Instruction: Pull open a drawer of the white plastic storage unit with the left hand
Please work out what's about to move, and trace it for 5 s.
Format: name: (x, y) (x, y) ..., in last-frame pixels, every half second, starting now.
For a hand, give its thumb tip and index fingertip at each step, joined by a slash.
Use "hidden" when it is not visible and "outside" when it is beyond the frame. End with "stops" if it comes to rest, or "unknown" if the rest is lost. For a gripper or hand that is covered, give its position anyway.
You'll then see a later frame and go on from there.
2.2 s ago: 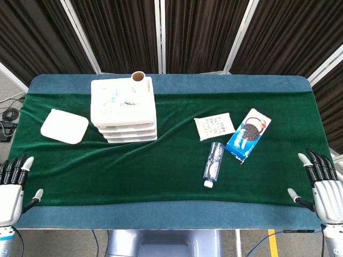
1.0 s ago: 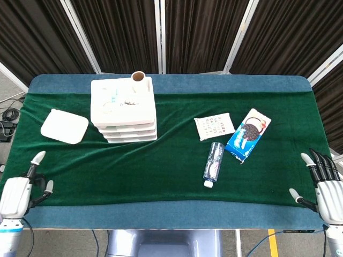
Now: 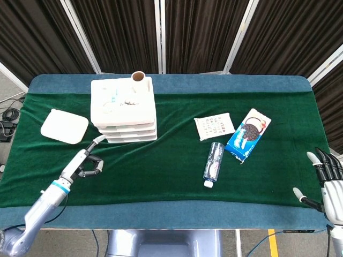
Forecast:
left robot hand: (102, 161)/(105, 136) (116, 156)/(118, 132) (123, 152)/(124, 129) (127, 151)/(129, 128) (131, 151)/(133, 128) (133, 152)/(135, 129) (133, 154)/(136, 131) (130, 156)/(133, 133) (129, 154)/(132, 131) (132, 153)/(134, 130) (133, 152)/(134, 129)
right robot hand: (294, 188)/(308, 153) (296, 188)/(311, 151) (297, 187)/(312, 151) (297, 187)/(312, 151) (297, 187)/(313, 151) (297, 187)/(313, 151) (297, 187)/(313, 151) (297, 187)/(313, 151) (298, 187)/(314, 151) stops

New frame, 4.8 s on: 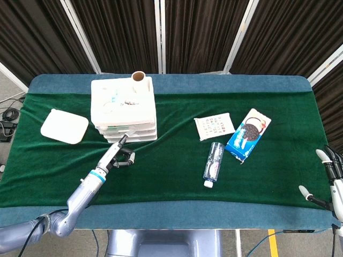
translucent white plastic drawer: (124, 111) (124, 111) (125, 114) (125, 117) (125, 120) stops
left robot hand: (134, 153)/(135, 130) (132, 150)/(133, 127) (134, 154)/(136, 131) (132, 156)/(135, 134) (128, 163)/(134, 142) (123, 171)/(131, 151) (117, 176)/(128, 157) (114, 161)/(124, 139) (118, 151)/(126, 128) (122, 150)/(130, 128) (124, 152)/(132, 131)

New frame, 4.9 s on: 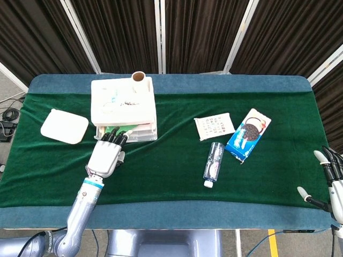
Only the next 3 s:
translucent white plastic drawer: (125, 120) (125, 122) (125, 125) (125, 128) (125, 132) stops
left robot hand: (124, 152)/(132, 131) (124, 154)/(132, 134) (124, 159)/(132, 140) (125, 163)/(134, 144) (126, 167)/(136, 148) (124, 171)/(134, 150) (122, 172)/(132, 151)

